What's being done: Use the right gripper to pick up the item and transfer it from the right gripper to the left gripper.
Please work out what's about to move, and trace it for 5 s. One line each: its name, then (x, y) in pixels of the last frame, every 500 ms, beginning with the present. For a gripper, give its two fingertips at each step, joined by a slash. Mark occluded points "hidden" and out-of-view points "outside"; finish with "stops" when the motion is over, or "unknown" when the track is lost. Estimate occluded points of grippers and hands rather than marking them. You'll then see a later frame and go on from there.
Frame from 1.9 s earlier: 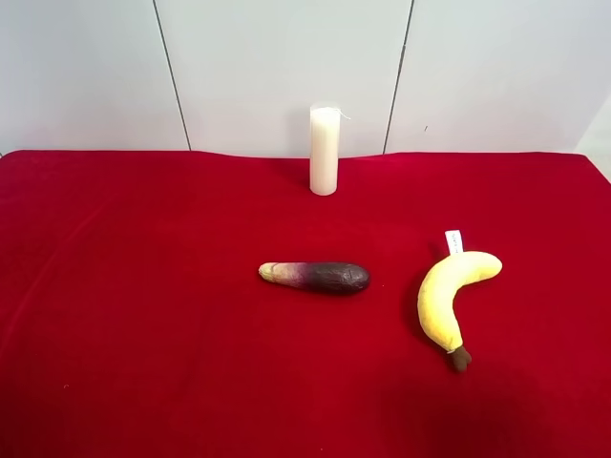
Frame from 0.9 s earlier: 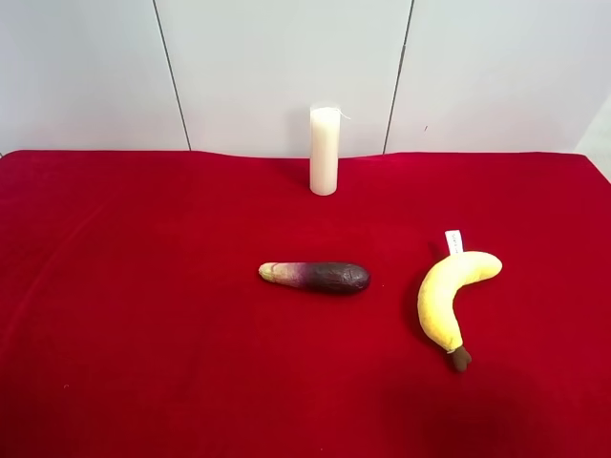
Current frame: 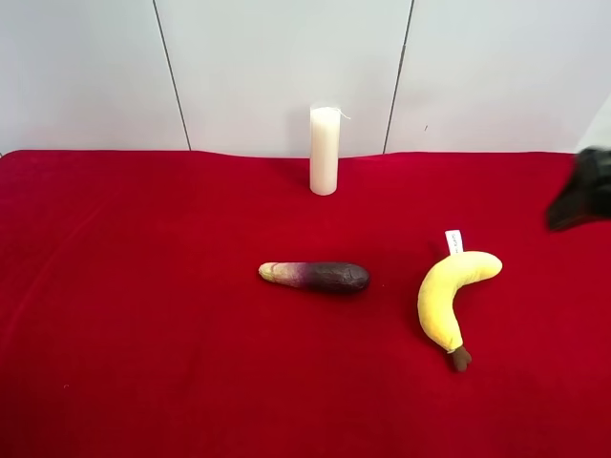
yellow plush banana: (449, 297) (449, 297) (449, 297) (449, 297) (454, 286) (464, 260) (431, 234) (324, 220) (216, 206) (178, 201) (142, 195)
left gripper: outside outside outside outside outside outside outside outside (90, 203)/(2, 198) (108, 190)/(22, 189) (116, 175)/(47, 176)
right gripper: (551, 225)/(607, 212) (500, 271)/(563, 253) (449, 316)/(518, 294) (416, 349)/(476, 328) (439, 335)/(463, 325) (458, 315)/(475, 306) (436, 292)/(452, 281) (334, 274)/(347, 260) (232, 256)/(243, 239) (199, 260)/(209, 240) (169, 262)/(179, 241)

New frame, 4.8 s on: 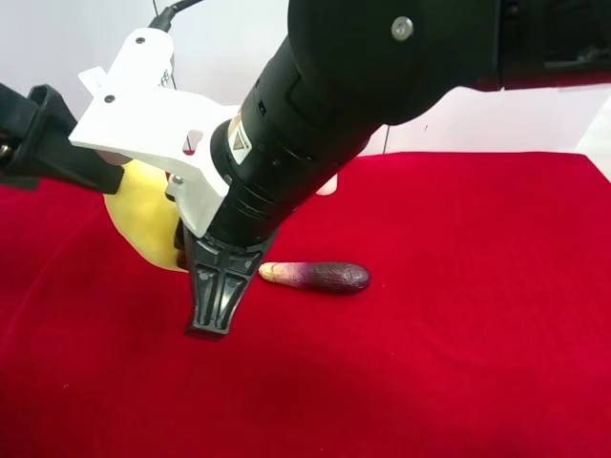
yellow plush banana: (156, 198) (123, 192) (104, 189) (105, 190) (107, 191) (107, 189) (102, 191) (101, 191) (111, 204) (126, 225) (141, 246)
left gripper: (118, 181)/(34, 183) (112, 166)/(65, 164) (109, 156)/(84, 153) (108, 155)/(84, 153) (108, 155)/(84, 153) (108, 153)/(84, 151) (103, 155)/(80, 153) (102, 156)/(79, 154) (114, 170)/(92, 167) (132, 192)/(111, 189) (150, 215)/(130, 210)
right gripper: (180, 262)/(189, 241) (154, 262)/(164, 240) (172, 267)/(189, 228) (255, 277)/(290, 200) (338, 287)/(391, 173) (481, 411)/(521, 281) outside outside outside outside outside

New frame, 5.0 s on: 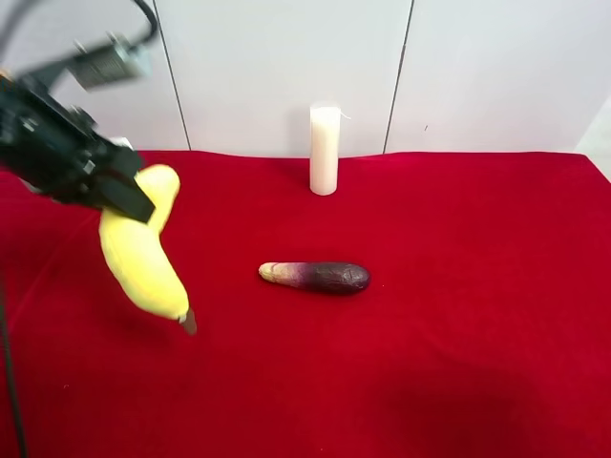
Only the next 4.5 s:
yellow plush banana: (141, 246) (156, 267) (156, 251) (148, 265) stops
left gripper: (150, 215)/(130, 210) (166, 239)/(149, 233) (165, 226)/(152, 220) (180, 220)/(128, 206) (140, 173)/(72, 158) (117, 146)/(40, 132) outside outside outside outside

